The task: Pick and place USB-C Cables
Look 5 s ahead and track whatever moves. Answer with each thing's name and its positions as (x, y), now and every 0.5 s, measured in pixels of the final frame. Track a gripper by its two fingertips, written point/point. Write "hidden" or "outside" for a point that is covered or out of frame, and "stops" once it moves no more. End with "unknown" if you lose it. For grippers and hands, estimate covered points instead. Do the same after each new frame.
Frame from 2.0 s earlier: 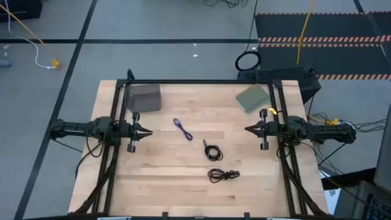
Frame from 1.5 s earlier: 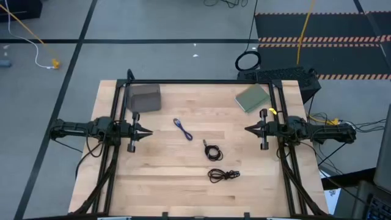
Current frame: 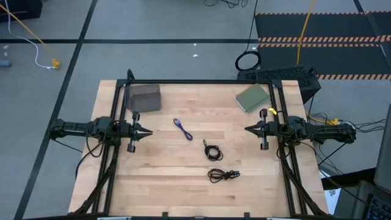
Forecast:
robot's left gripper: (153, 133)/(152, 135) (153, 133)/(152, 135) (153, 133)/(152, 135) (153, 133)/(152, 135) (153, 133)/(152, 135) (153, 133)/(152, 135) (153, 133)/(152, 135) (153, 133)/(152, 135) (149, 129)/(149, 131) (138, 120)/(137, 122) (127, 106)/(126, 108)
robot's right gripper: (245, 129)/(245, 129) (245, 129)/(245, 129) (245, 129)/(245, 129) (245, 129)/(245, 129) (246, 127)/(246, 127) (251, 121)/(251, 121) (254, 110)/(254, 110) (259, 99)/(259, 99) (254, 99)/(254, 99) stops

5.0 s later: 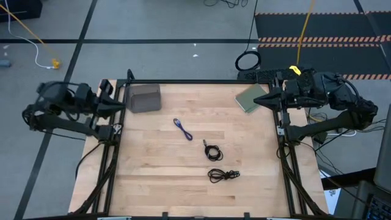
robot's left gripper: (127, 105)/(126, 107) (126, 98)/(125, 100) (138, 102)/(138, 104) (151, 106)/(150, 109) (159, 110)/(159, 112) (166, 121)/(165, 123) (174, 143)/(173, 144) (181, 154)/(180, 155) stops
robot's right gripper: (253, 100)/(253, 100) (253, 100)/(253, 100) (251, 97)/(251, 97) (240, 97)/(240, 97) (234, 120)/(234, 120) (232, 141)/(232, 141) (234, 157)/(234, 157) (234, 169)/(234, 169) (235, 173)/(234, 171) (230, 181)/(228, 170) (235, 179)/(232, 168)

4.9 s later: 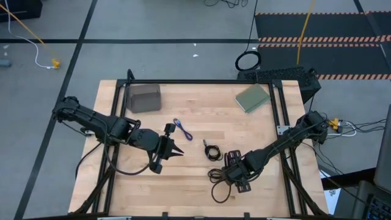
bundled black cable: (223, 175) (223, 175) (222, 175) (218, 170) (213, 155) (210, 152) (210, 148) (211, 144) stops
robot's left gripper: (184, 153)/(183, 155) (184, 153)/(183, 155) (184, 153)/(184, 155) (185, 153)/(184, 155) (189, 153)/(188, 155) (198, 149)/(197, 155) (207, 149)/(204, 161) (206, 143)/(203, 155) (206, 140)/(204, 149) stops
robot's right gripper: (234, 180)/(231, 169) (233, 179)/(230, 171) (232, 176)/(231, 174) (229, 168)/(228, 167) (225, 154)/(225, 152) (223, 150)/(222, 149) (222, 149)/(222, 147) (221, 144)/(220, 142) stops

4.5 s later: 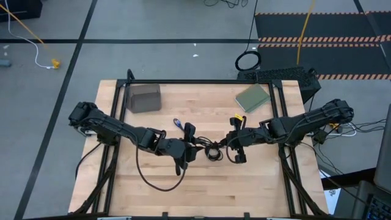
bundled black cable: (211, 143) (211, 144) (211, 144) (211, 145) (208, 144) (203, 140) (189, 132) (164, 113) (149, 100) hidden hidden
robot's left gripper: (205, 142)/(203, 147) (205, 140)/(203, 148) (206, 141)/(204, 145) (205, 142)/(204, 143) (204, 141)/(203, 142) (199, 141)/(199, 141) (182, 132)/(182, 132) (160, 114)/(160, 115) (145, 97)/(146, 99) stops
robot's right gripper: (220, 143)/(220, 142) (220, 143)/(220, 142) (220, 143)/(220, 142) (218, 144)/(218, 140) (225, 141)/(225, 132) (230, 141)/(230, 131) stops

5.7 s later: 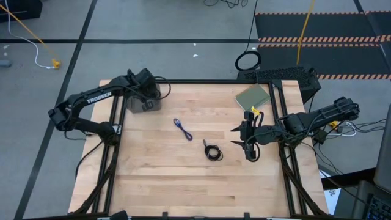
robot's left gripper: (148, 93)/(149, 95) (144, 94)/(146, 98) (142, 95)/(145, 99) (162, 110)/(163, 111) (166, 120)/(166, 121) (174, 125)/(174, 126) (177, 125)/(177, 127) (177, 125)/(177, 128) (180, 128)/(180, 130) (190, 131)/(190, 134) (189, 129)/(189, 132)

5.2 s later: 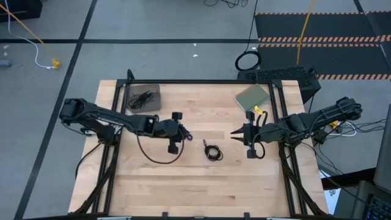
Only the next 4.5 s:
blue cable: (183, 130) (183, 130) (183, 130) (182, 130) (182, 131) (183, 131) (181, 127) (171, 120) (159, 116) (153, 118)
robot's left gripper: (190, 132)/(189, 134) (186, 122)/(186, 125) (187, 126)/(185, 132) (185, 127)/(182, 133) (182, 130)/(181, 133) (182, 132)/(182, 133) (183, 129)/(183, 130) (173, 118)/(173, 119) (159, 114)/(159, 115) (156, 118)/(156, 120)

